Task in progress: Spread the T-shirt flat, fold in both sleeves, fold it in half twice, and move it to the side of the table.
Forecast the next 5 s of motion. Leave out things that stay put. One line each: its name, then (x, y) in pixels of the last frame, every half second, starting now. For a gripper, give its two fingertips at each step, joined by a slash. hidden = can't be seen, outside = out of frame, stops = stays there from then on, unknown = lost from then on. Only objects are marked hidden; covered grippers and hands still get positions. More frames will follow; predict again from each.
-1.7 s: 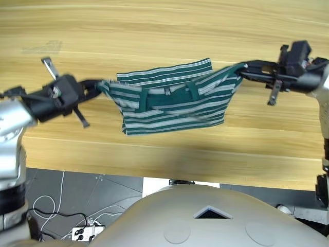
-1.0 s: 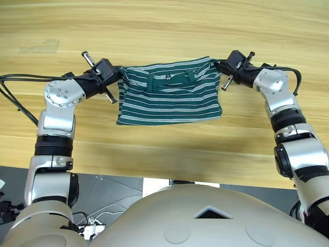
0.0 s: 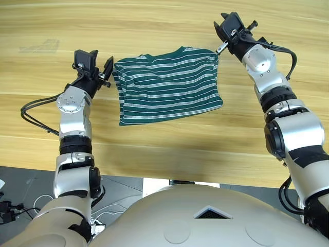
green striped T-shirt: (169, 86) (176, 80) (227, 69) (201, 84) (195, 88) (192, 95) (187, 103) (180, 105) stops
left gripper: (97, 50)/(113, 56) (92, 30)/(114, 38) (89, 26)/(115, 35) (99, 33)/(125, 42) (107, 36)/(132, 45) (111, 38)/(136, 48) (115, 40)/(139, 50) (113, 42)/(139, 54) (103, 54)/(126, 72) (135, 106)/(131, 120) (160, 126)/(153, 133)
right gripper: (214, 21)/(222, 13) (202, 46)/(204, 40) (246, 60)/(248, 56) (204, 113)/(203, 105) (199, 119)/(199, 110) (192, 129)/(191, 120) (183, 140)/(182, 132) (173, 130)/(175, 119) (197, 103)/(203, 87) (226, 129)/(226, 118) (211, 138)/(208, 130)

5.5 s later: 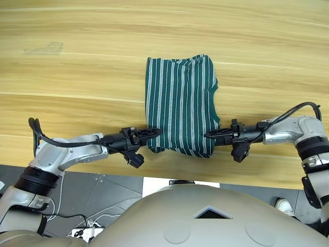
green striped T-shirt: (181, 105) (181, 105) (181, 105) (180, 129) (179, 127) (177, 117) (176, 107) (176, 104) (187, 90) (231, 82) (292, 84)
left gripper: (161, 132)/(158, 134) (159, 137)/(157, 139) (157, 130)/(154, 133) (146, 164)/(144, 168) (145, 147)/(144, 151) (146, 114)/(146, 119) (127, 66)/(136, 74) (70, 21)/(101, 29) (59, 4)/(100, 12) (72, 8)/(113, 18) (79, 20)/(118, 31)
right gripper: (207, 139)/(204, 135) (206, 138)/(203, 136) (213, 138)/(210, 134) (221, 148)/(220, 142) (218, 132)/(217, 125) (212, 108)/(211, 101) (212, 68)/(220, 55) (188, 67)/(201, 42) (187, 70)/(192, 47) (238, 62)/(242, 44) (305, 64)/(312, 43)

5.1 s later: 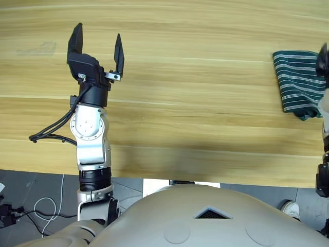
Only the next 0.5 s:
left gripper: (81, 23)/(119, 33) (99, 34)/(134, 42)
right gripper: (318, 64)/(326, 43) (261, 38)/(287, 29)

